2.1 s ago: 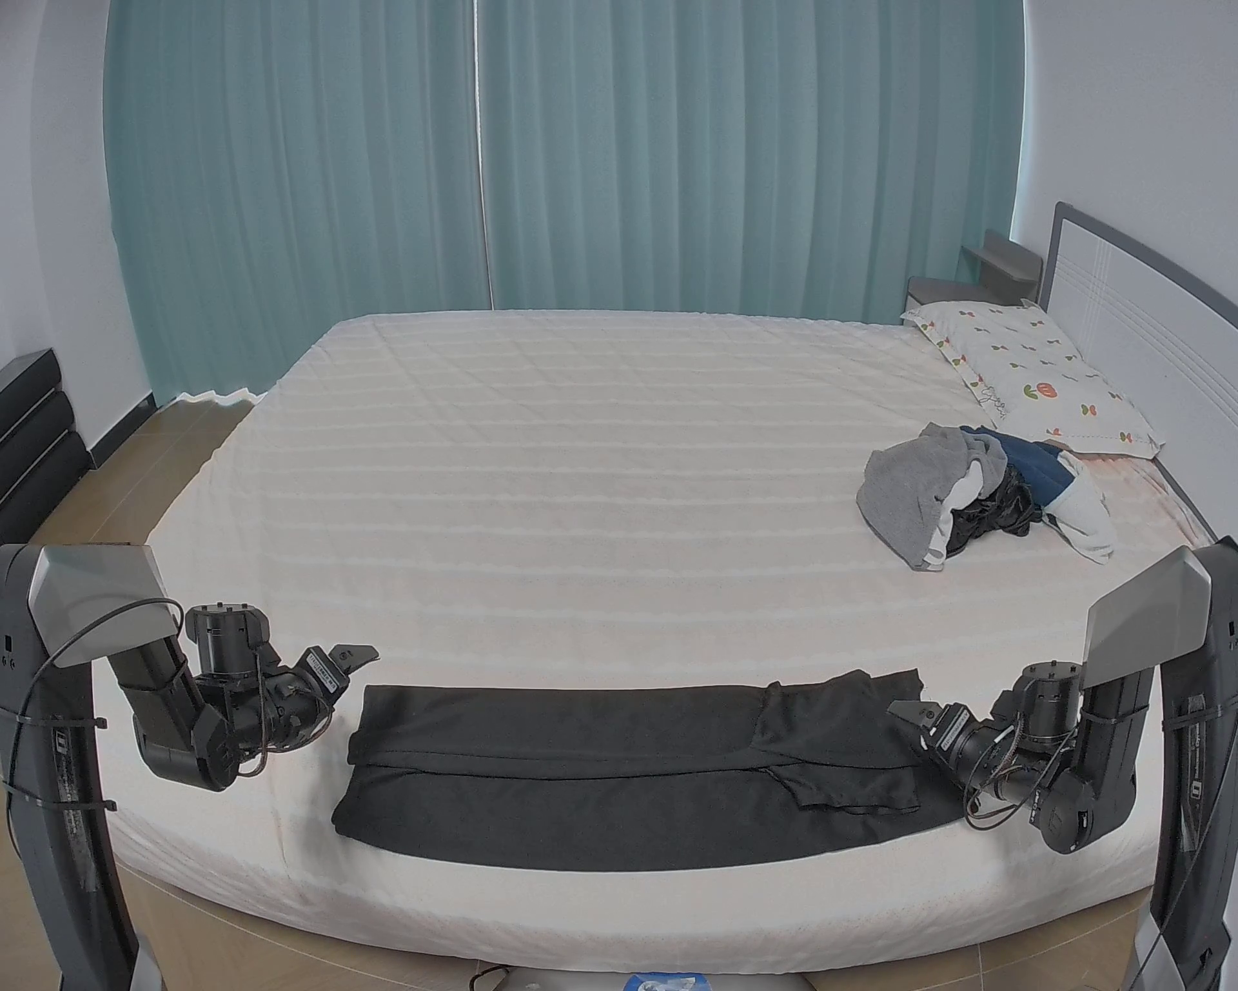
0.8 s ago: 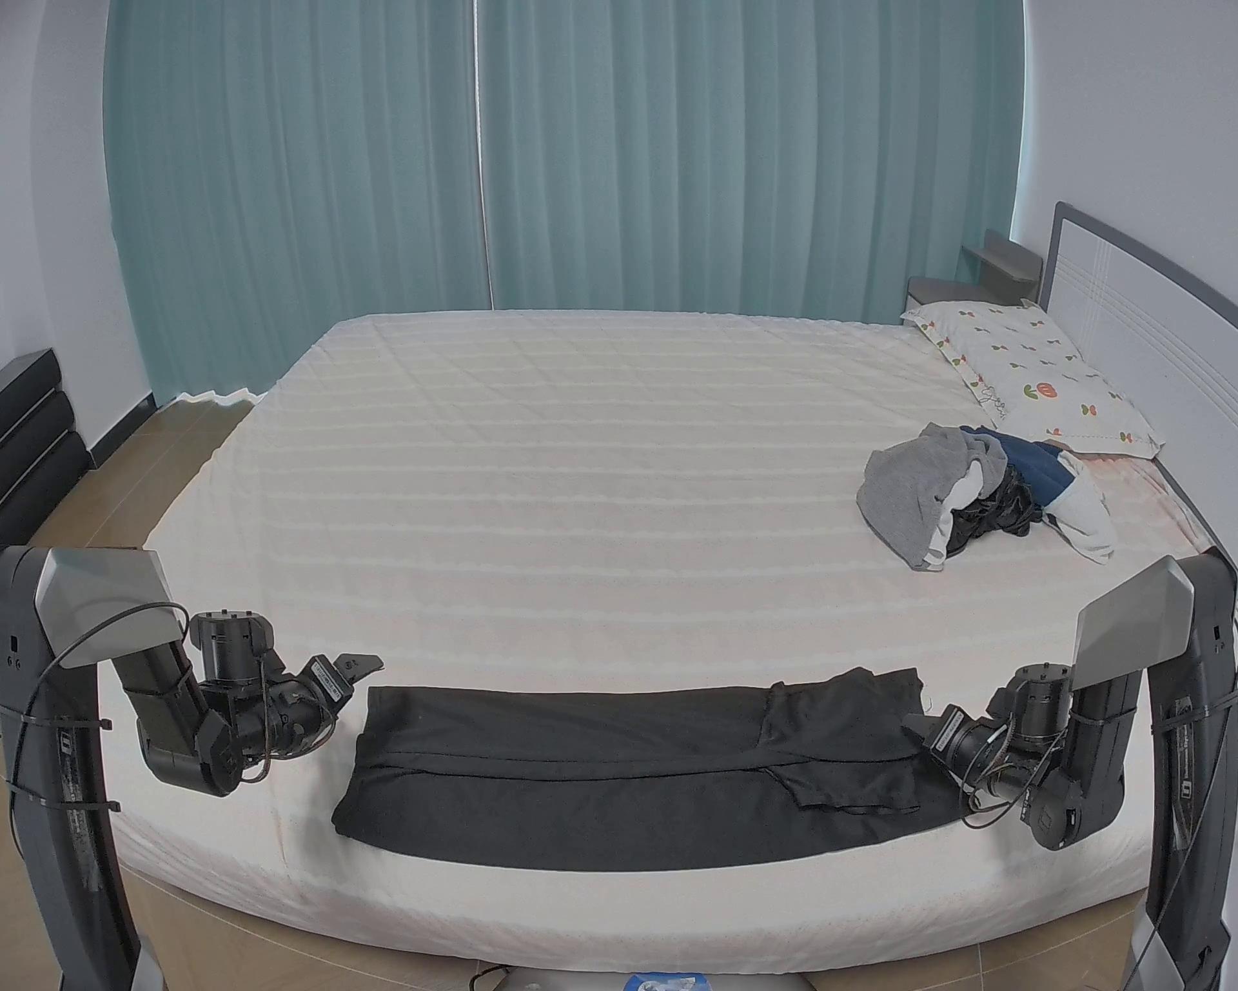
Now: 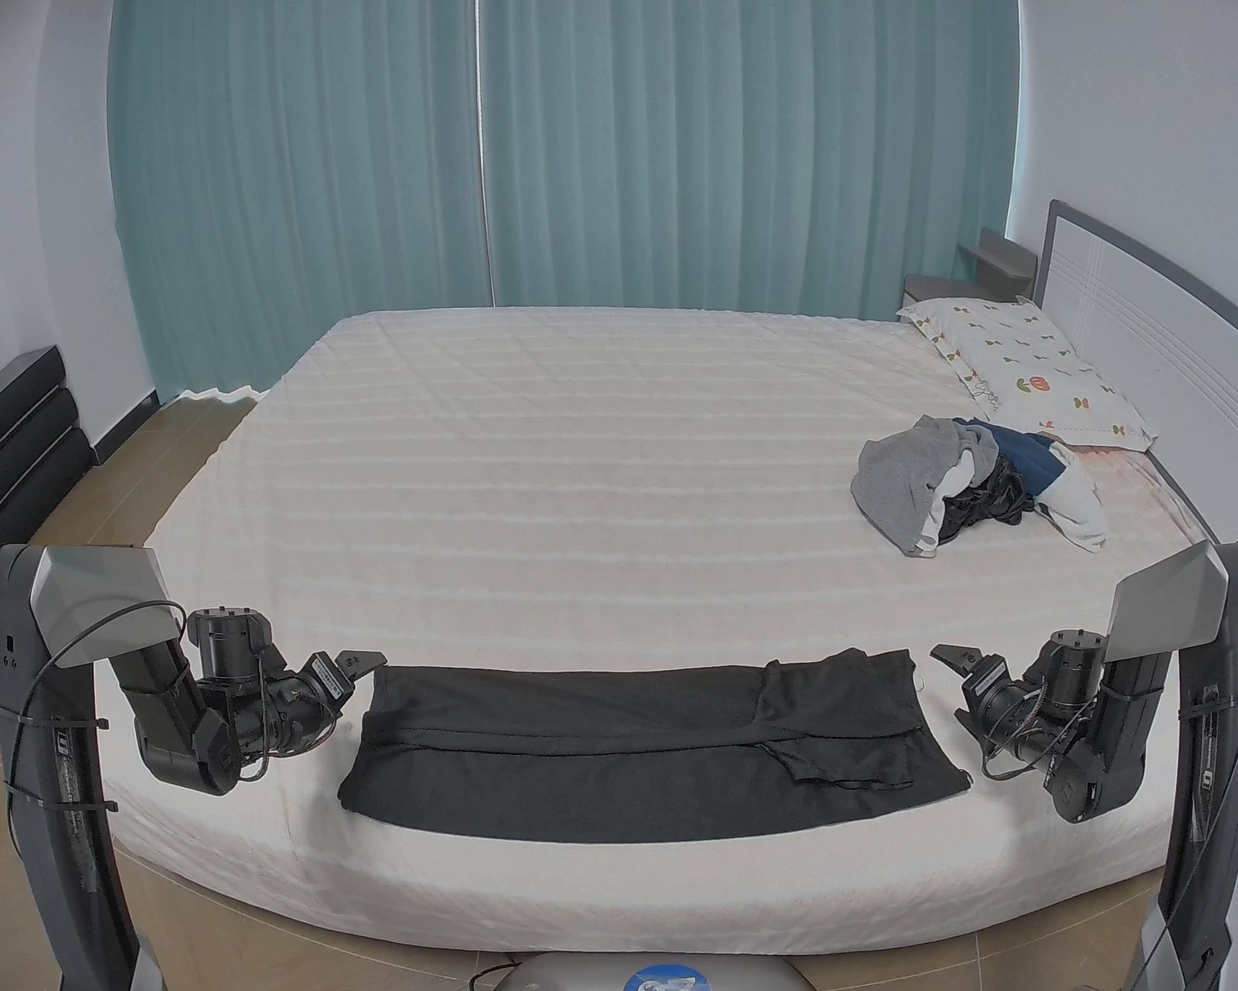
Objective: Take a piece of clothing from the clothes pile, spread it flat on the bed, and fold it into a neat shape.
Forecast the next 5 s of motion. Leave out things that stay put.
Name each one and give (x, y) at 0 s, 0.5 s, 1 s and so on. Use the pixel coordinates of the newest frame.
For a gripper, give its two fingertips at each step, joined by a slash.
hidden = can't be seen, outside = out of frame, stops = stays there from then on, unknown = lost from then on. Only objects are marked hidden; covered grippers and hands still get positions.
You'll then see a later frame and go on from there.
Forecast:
black shirt: (648, 749) (648, 739) (648, 739) (648, 739) (648, 739) (648, 728) (648, 717) (648, 706) (631, 706) (613, 706) (566, 706)
robot's left gripper: (339, 708)/(382, 658) (359, 705)/(411, 665) (359, 718)/(419, 686) (366, 723)/(428, 695) (391, 715)/(396, 713) (387, 711)/(392, 709) (387, 705)/(392, 703) (389, 681)/(393, 679) (400, 672)/(404, 670) (409, 659)/(413, 656) (446, 646)/(451, 644)

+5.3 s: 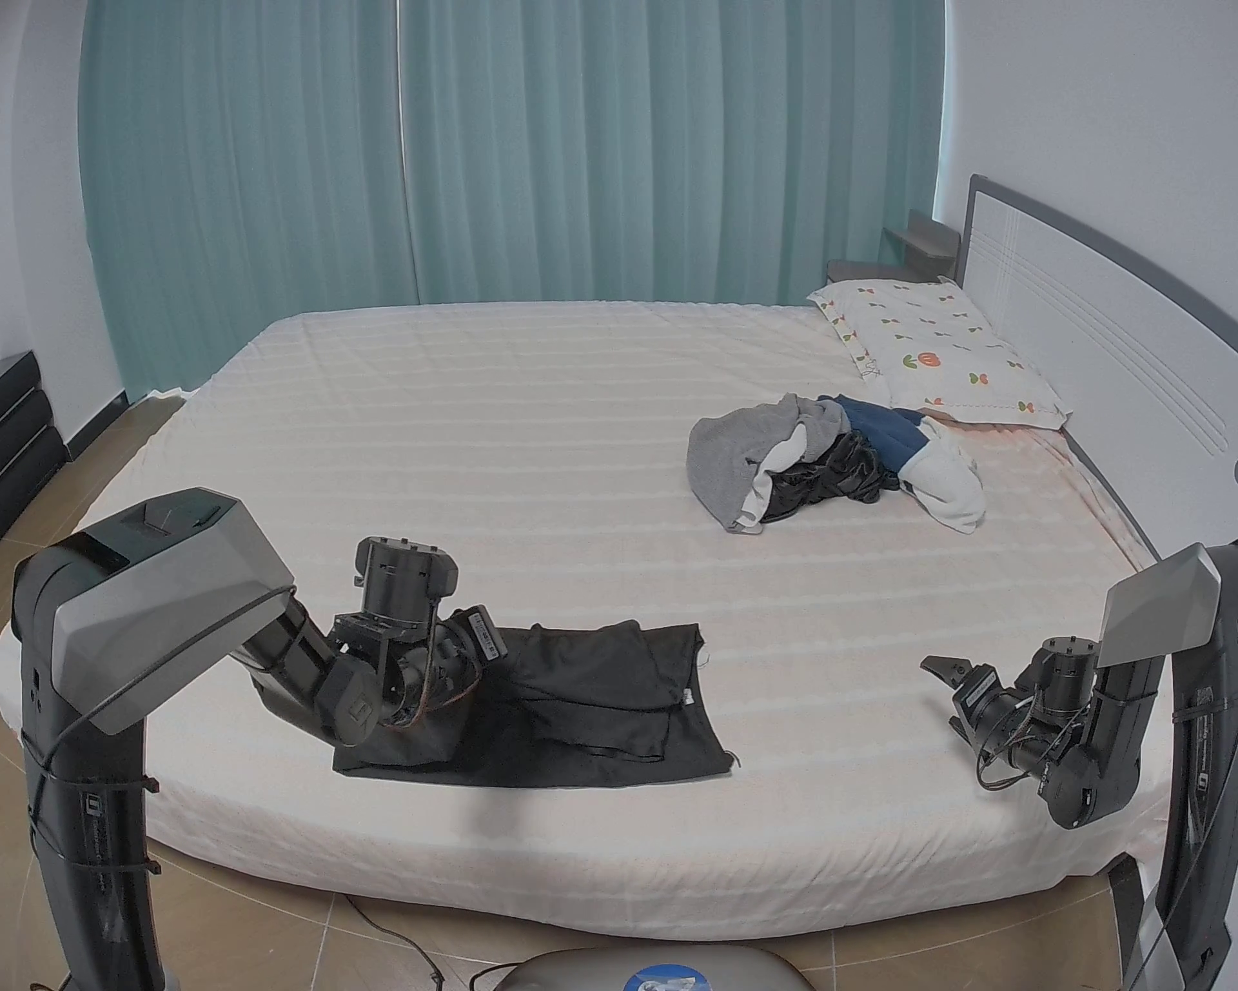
black shirt: (538, 706) (480, 706) (457, 714) (455, 715) (456, 714) (480, 714) (537, 715) (622, 717) (686, 721) (702, 726) (702, 726)
robot's left gripper: (476, 640)/(481, 637) (520, 634)/(526, 632) (531, 648)/(551, 641) (502, 659)/(579, 620) (442, 710)/(499, 651) (387, 711)/(434, 647) stops
robot's right gripper: (931, 657)/(956, 714) (930, 658)/(956, 715) (926, 664)/(954, 718) (925, 666)/(954, 720) (926, 665)/(954, 720) (924, 666)/(953, 720) (924, 667)/(953, 720) (922, 667)/(952, 719) (868, 684)/(910, 730) (799, 720)/(866, 740) (758, 716)/(835, 726)

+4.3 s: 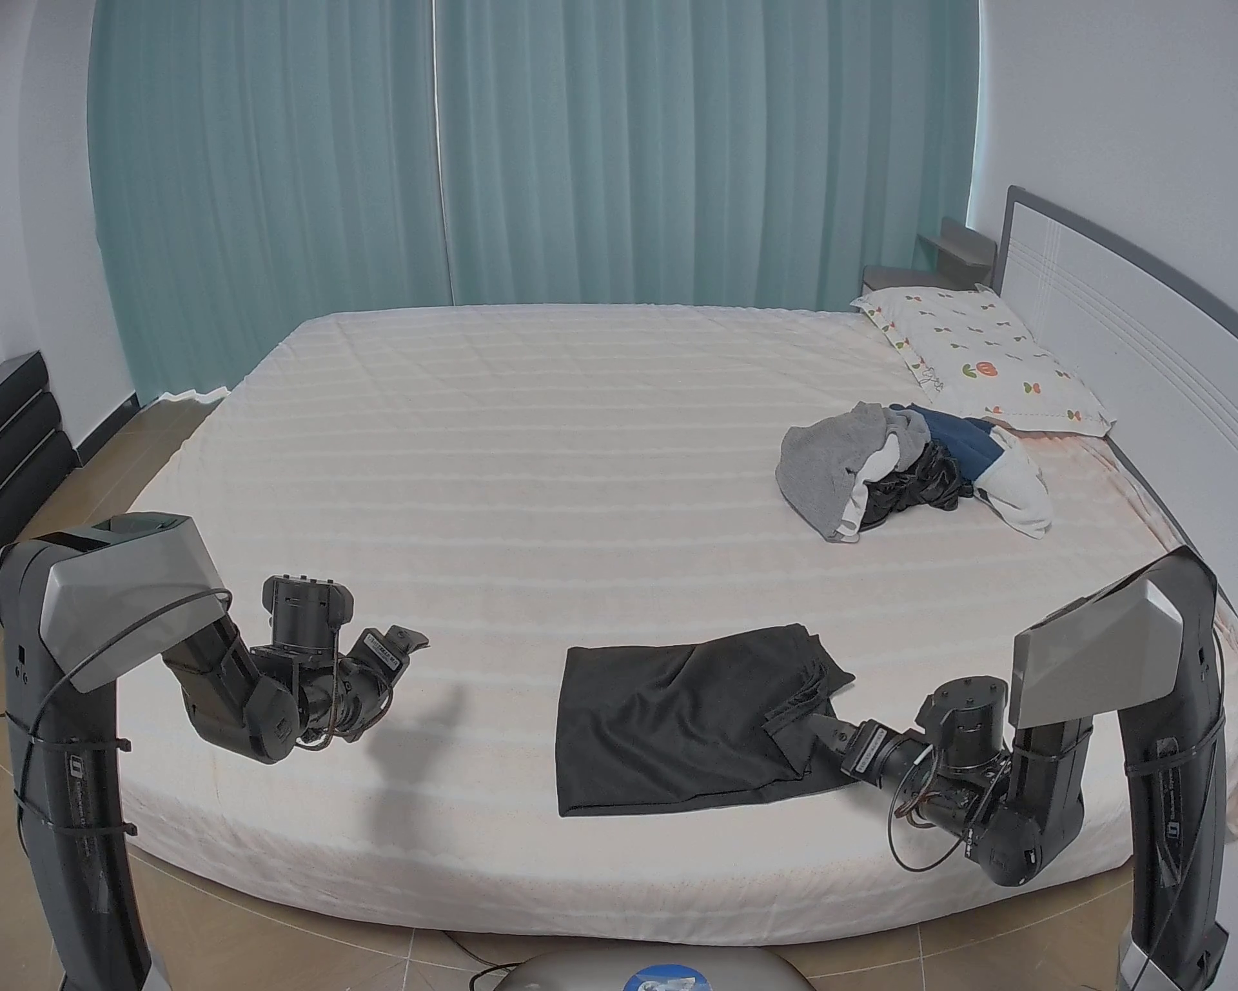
robot's right gripper: (820, 712)/(879, 742) (774, 740)/(849, 749) (762, 717)/(842, 722) (817, 714)/(899, 715) (859, 722)/(939, 723) (858, 709)/(933, 717) (828, 686)/(891, 711) (807, 679)/(866, 710) (808, 679)/(861, 709) (808, 703)/(862, 717) (804, 737)/(859, 745)

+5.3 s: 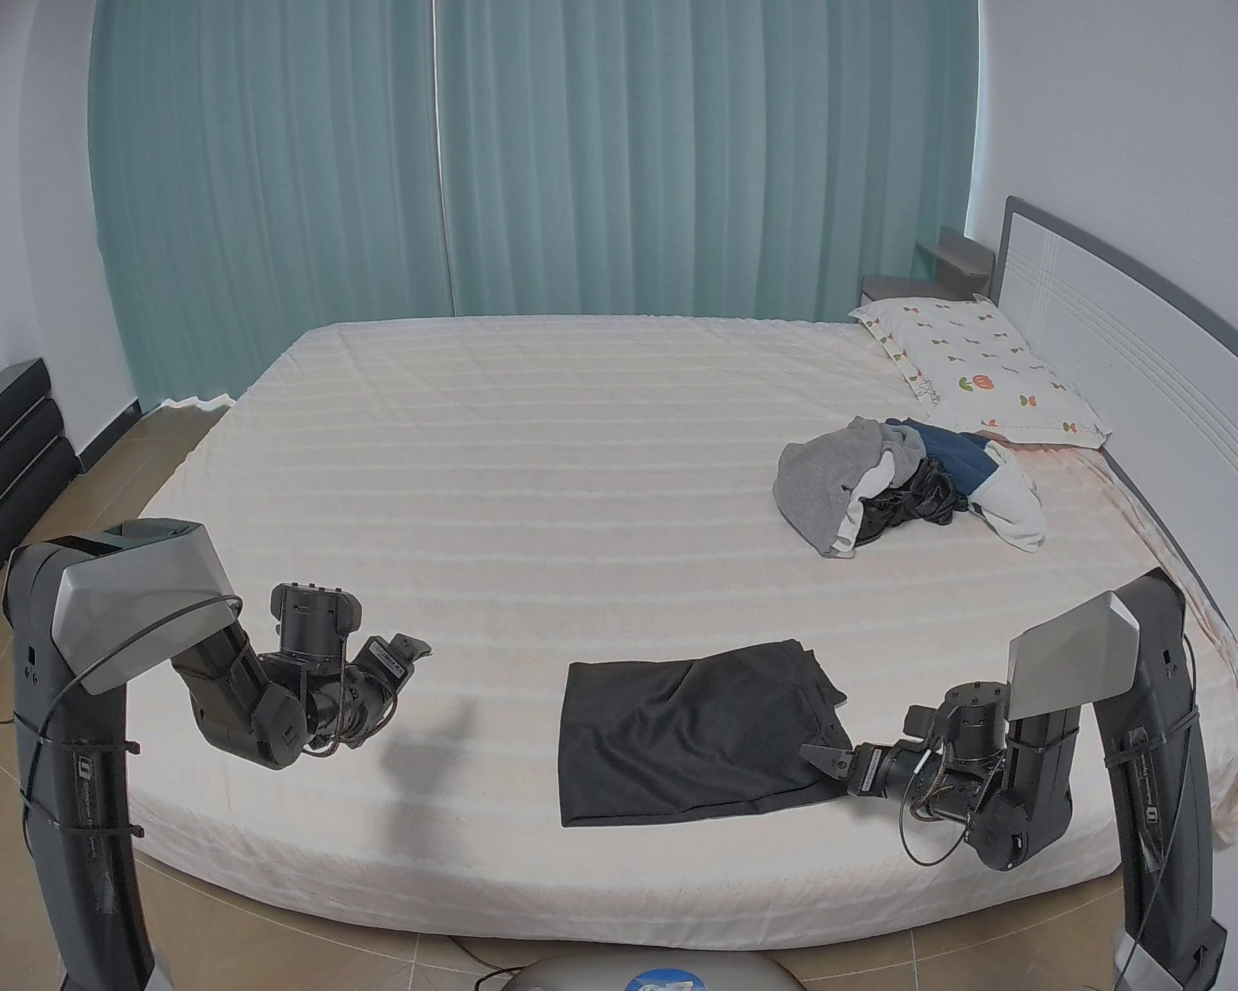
robot's right gripper: (807, 741)/(864, 748) (812, 722)/(870, 730) (816, 714)/(875, 721) (808, 712)/(869, 716) (812, 712)/(870, 721) (818, 746)/(870, 750) (863, 771)/(868, 771) (869, 783)/(874, 782) (840, 736)/(900, 739) (811, 649)/(866, 673) (789, 625)/(844, 652)

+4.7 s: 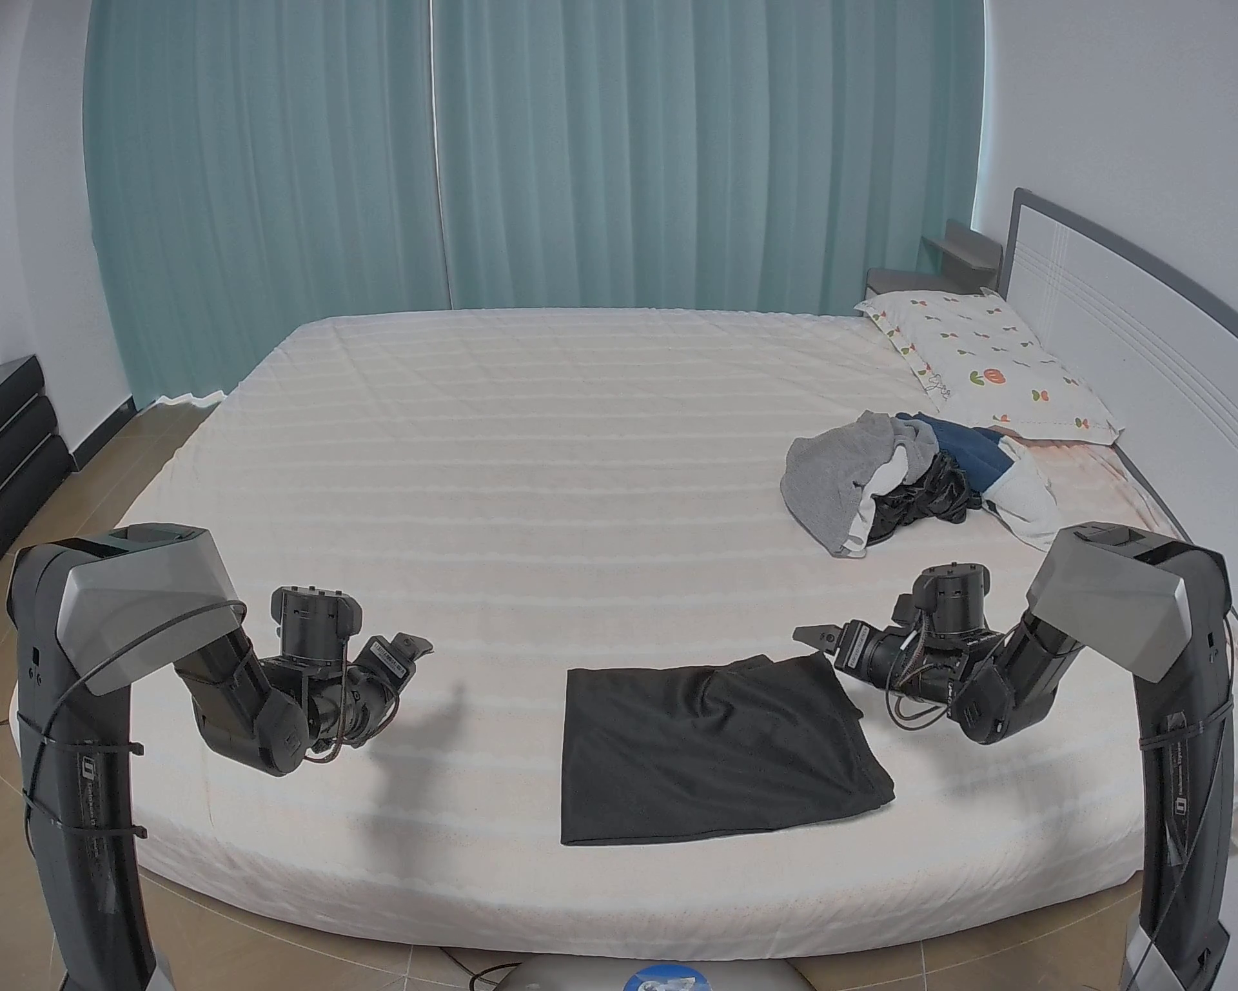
robot's right gripper: (800, 628)/(855, 656) (790, 633)/(839, 656) (826, 639)/(828, 641) (850, 633)/(852, 635) (856, 631)/(863, 637) (842, 661)/(889, 696) (845, 752)/(893, 764) (888, 785)/(891, 785) (896, 787)/(899, 787) (869, 775)/(926, 776) (869, 716)/(919, 744)

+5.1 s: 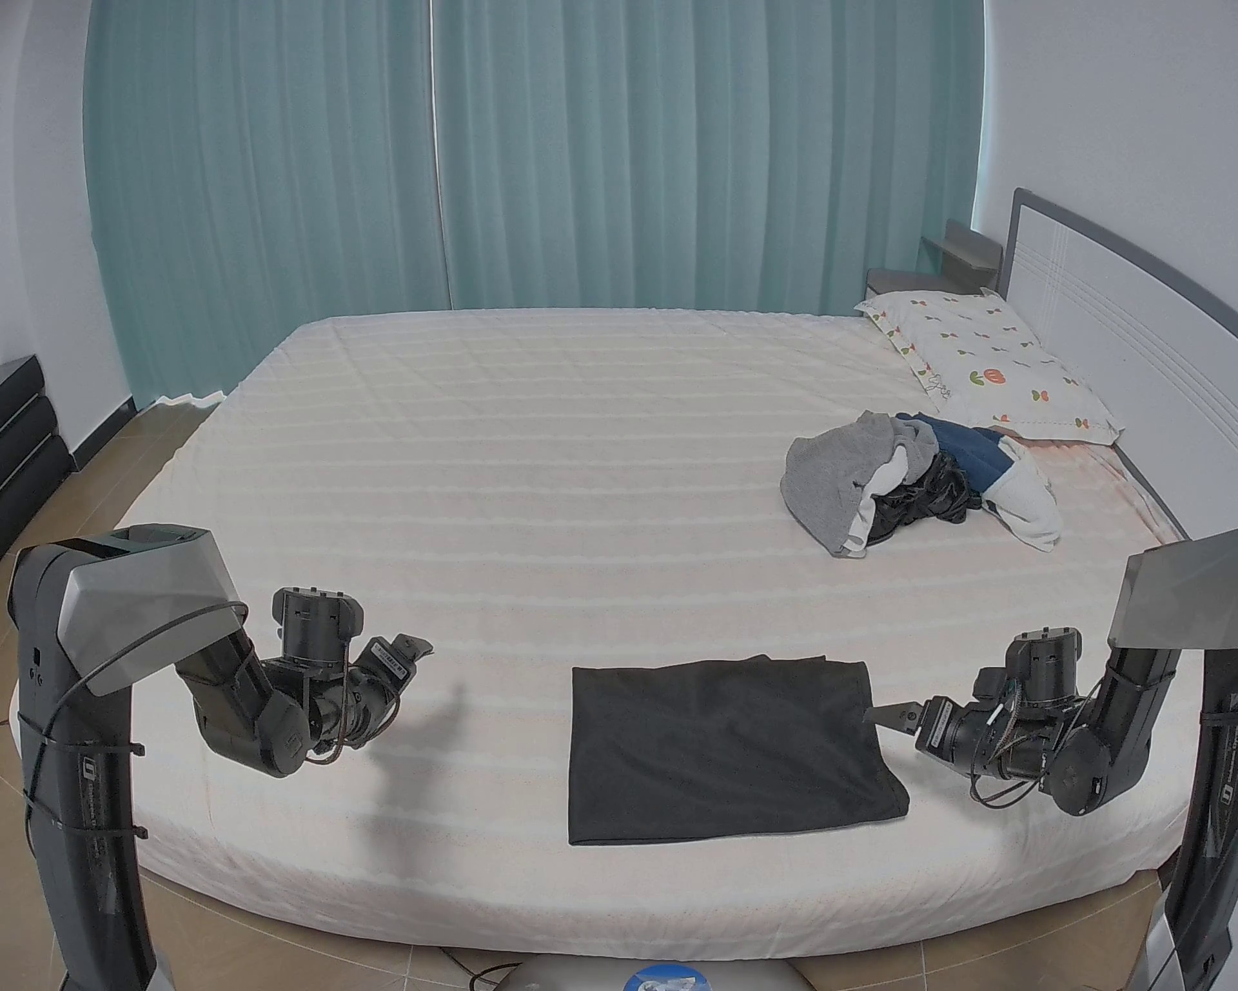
black shirt: (729, 751) (727, 737) (723, 708) (670, 710) (621, 714) (594, 721) stops
robot's left gripper: (383, 710)/(428, 647) (392, 717)/(440, 656) (408, 721)/(457, 660) (429, 718)/(480, 657) (433, 710)/(485, 651) (424, 706)/(482, 655) (422, 719)/(483, 674) (427, 722)/(489, 679) (438, 717)/(476, 692) (453, 703)/(457, 700) (450, 707)/(454, 704)
robot's right gripper: (871, 708)/(922, 738) (881, 665)/(915, 717) (880, 695)/(914, 746) stops

